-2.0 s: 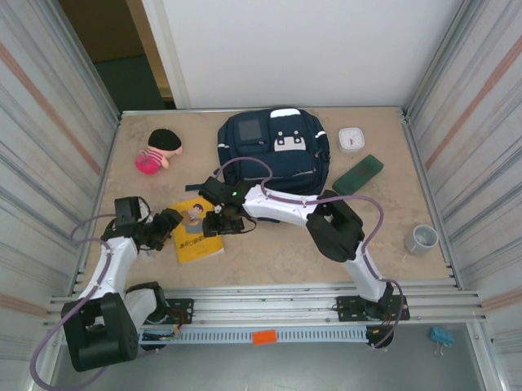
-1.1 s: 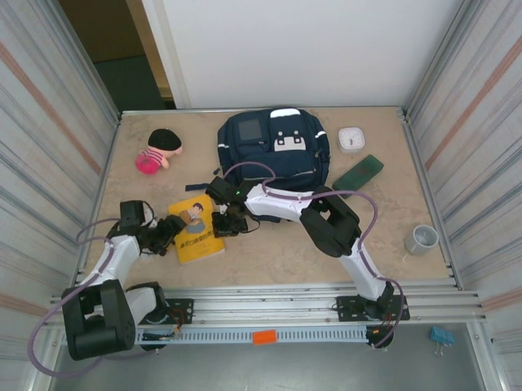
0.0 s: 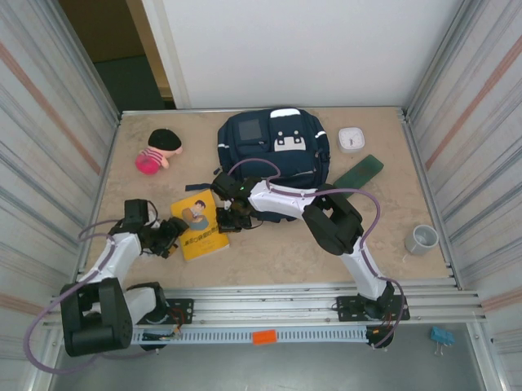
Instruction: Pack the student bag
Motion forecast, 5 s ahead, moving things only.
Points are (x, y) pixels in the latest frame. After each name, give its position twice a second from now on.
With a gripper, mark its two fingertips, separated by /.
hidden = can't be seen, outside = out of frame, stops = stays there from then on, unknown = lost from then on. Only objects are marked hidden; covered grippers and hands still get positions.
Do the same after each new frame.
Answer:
yellow book: (200, 225) (204, 218) (207, 211) (194, 199) (210, 182) (226, 166) (231, 164) (228, 170) (234, 180) (239, 178) (243, 175)
robot's left gripper: (177, 244)/(188, 229) (185, 233)/(195, 220) (199, 225)/(206, 214) (192, 209)/(194, 206) (225, 183)/(226, 180) (235, 179)/(235, 176) (236, 178)/(236, 175) (229, 183)/(230, 171) (217, 186)/(218, 177) (222, 181)/(222, 179) (226, 177)/(227, 174)
robot's right gripper: (222, 231)/(224, 231) (225, 228)/(228, 228) (222, 228)/(225, 228) (226, 213)/(238, 214) (251, 183)/(262, 192) (255, 175)/(262, 190) (252, 173)/(256, 184) (251, 176)/(251, 178) (261, 181)/(262, 183) (260, 178)/(264, 187) (253, 182)/(255, 188)

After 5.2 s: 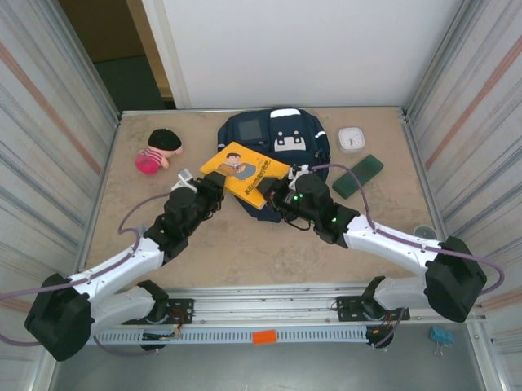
yellow book: (245, 174) (321, 169) (331, 183) (341, 186) (344, 185) (337, 184) (316, 190) (295, 197) (284, 193) (277, 187) (269, 180)
navy blue backpack: (274, 162) (274, 162) (274, 162) (272, 161) (262, 174) (250, 196) stops
robot's left gripper: (227, 176)/(227, 173) (235, 161)/(255, 164) (268, 167)/(279, 187) (276, 172)/(282, 187) (272, 188)/(272, 189) (268, 204)/(269, 204) (257, 175)/(258, 176) (259, 167)/(260, 168) (259, 165)/(260, 165) (258, 160)/(259, 160) (255, 158)/(255, 159)
robot's right gripper: (256, 182)/(257, 185) (327, 176)/(328, 179) (337, 189)/(339, 192) (346, 192)/(347, 195) (351, 192)/(352, 195) (360, 190)/(362, 193) (348, 209)/(350, 211) (301, 211)/(303, 213) (266, 189)/(267, 191) (249, 180)/(252, 185) (261, 186)/(272, 198)

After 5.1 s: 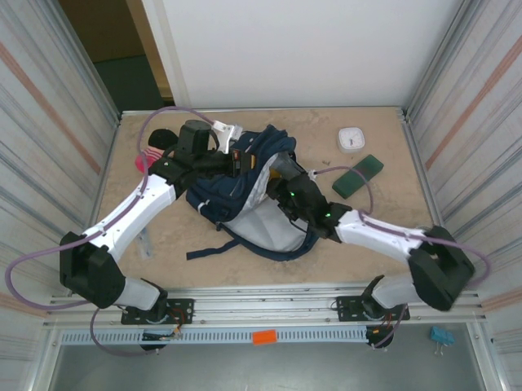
navy blue backpack: (252, 194) (250, 194) (247, 195) (245, 195) (245, 195) (246, 187) (250, 173) (249, 172) (248, 171) (240, 172) (236, 173)
robot's left gripper: (254, 158)/(255, 158) (259, 181)/(260, 182) (262, 214)/(272, 223) (219, 171)/(238, 174) (204, 199)/(222, 196) (205, 199)/(223, 196) (204, 200)/(218, 203) (211, 209)/(223, 214) (221, 207)/(222, 207) (231, 210)/(232, 211) (248, 216)/(249, 217)
robot's right gripper: (268, 185)/(279, 197) (307, 183)/(321, 194) (302, 193)/(318, 198) (260, 226)/(271, 205) (262, 257)/(260, 236) (267, 236)/(267, 235) (283, 185)/(283, 184) (281, 181)/(281, 180) (281, 178)/(281, 177) (270, 186)/(270, 185) (260, 194)/(261, 191)

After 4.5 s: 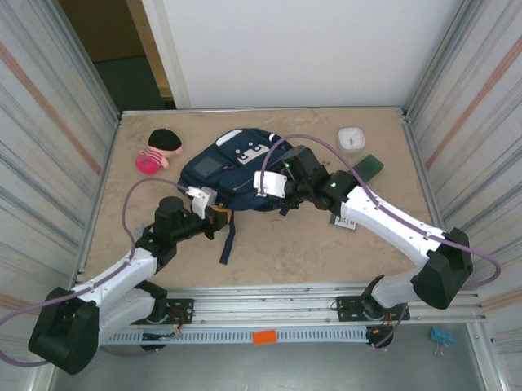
navy blue backpack: (240, 172) (236, 173) (234, 175) (234, 178) (234, 178) (235, 179) (236, 182) (237, 182) (239, 183) stops
robot's left gripper: (231, 210)/(232, 211) (248, 216)/(249, 217) (240, 225)/(241, 226) (242, 234)/(243, 234) (259, 233)/(262, 235) (247, 205)/(262, 223) (226, 208)/(232, 235) (229, 219)/(230, 240) (236, 232)/(236, 232) (248, 231)/(248, 232) (248, 231)/(249, 232)
robot's right gripper: (270, 186)/(270, 185) (260, 193)/(261, 191) (281, 187)/(301, 191) (276, 214)/(284, 221) (270, 211)/(278, 217) (282, 201)/(296, 209) (288, 204)/(304, 211) (281, 210)/(297, 215) (281, 207)/(296, 212) (273, 204)/(288, 208) (260, 210)/(277, 210)

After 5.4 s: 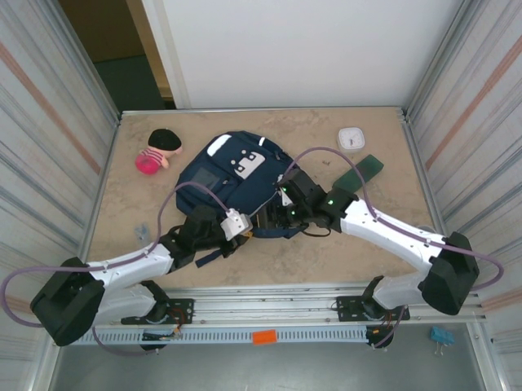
navy blue backpack: (241, 185) (241, 185) (241, 185) (241, 184) (238, 184) (237, 185) (240, 178) (244, 171) (246, 167) stops
robot's left gripper: (252, 232)/(253, 232) (252, 231)/(253, 232) (251, 229)/(251, 230) (249, 227)/(250, 228) (235, 220)/(243, 230) (210, 228)/(223, 217) (219, 219)/(220, 218) (208, 187)/(215, 179) (224, 218)/(233, 205) (235, 210)/(237, 207) (237, 210)/(238, 209)
robot's right gripper: (260, 220)/(278, 219) (260, 227)/(275, 225) (263, 219)/(271, 218) (271, 211)/(272, 211) (280, 209)/(280, 209) (279, 215)/(279, 215) (270, 222)/(270, 222) (248, 223)/(248, 223) (246, 219)/(246, 219) (247, 222)/(247, 222) (247, 215)/(251, 215)

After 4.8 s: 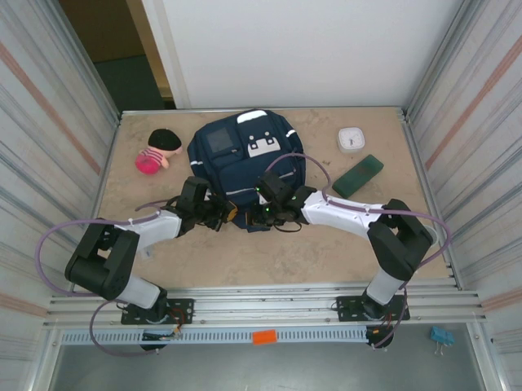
navy blue backpack: (247, 167) (247, 167) (245, 169) (238, 172) (237, 173) (237, 173) (237, 173) (235, 173) (233, 175) stops
robot's left gripper: (237, 210)/(237, 209) (237, 211)/(237, 210) (219, 207)/(219, 206) (190, 201)/(190, 201) (183, 194)/(188, 185) (214, 221)/(221, 207) (227, 215)/(231, 203) (222, 211)/(222, 210) (209, 211)/(209, 210) (209, 219)/(209, 219) (208, 219)/(208, 219)
robot's right gripper: (248, 218)/(250, 219) (249, 215)/(249, 215) (266, 208)/(266, 208) (244, 213)/(244, 213) (242, 216)/(243, 216) (242, 218)/(242, 218) (240, 220)/(241, 220) (255, 209)/(256, 209) (289, 186)/(289, 186) (288, 181)/(288, 181) (290, 182)/(290, 182)

